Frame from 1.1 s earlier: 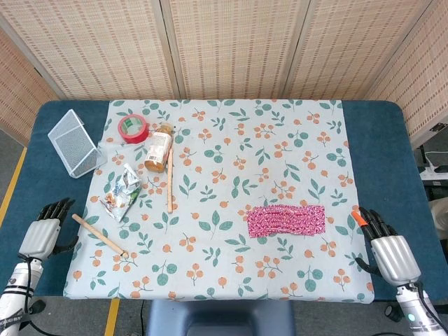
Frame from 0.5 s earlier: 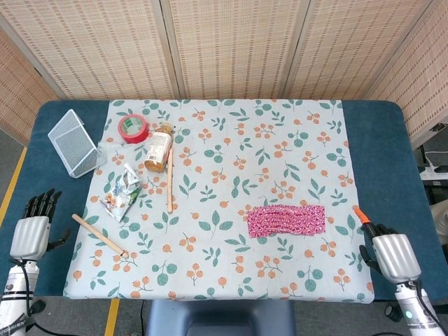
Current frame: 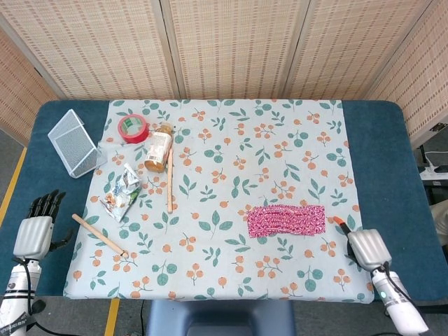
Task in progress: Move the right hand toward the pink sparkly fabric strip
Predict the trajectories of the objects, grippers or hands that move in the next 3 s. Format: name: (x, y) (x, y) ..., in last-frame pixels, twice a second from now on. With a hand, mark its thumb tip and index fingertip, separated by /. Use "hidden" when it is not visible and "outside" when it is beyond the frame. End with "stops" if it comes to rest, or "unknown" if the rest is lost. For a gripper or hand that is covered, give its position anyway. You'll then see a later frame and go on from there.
pink patterned card: (316, 220) (316, 220) (326, 210) (343, 203) stops
pink patterned card: (313, 220) (313, 220) (313, 220) (313, 220) (313, 220) (318, 219) (333, 229)
right robot hand: (349, 244)/(335, 218) (330, 239)/(318, 217) (336, 230)/(325, 207) (349, 220)/(342, 197) (331, 238)/(318, 217) (335, 240)/(322, 218) (349, 249)/(337, 229)

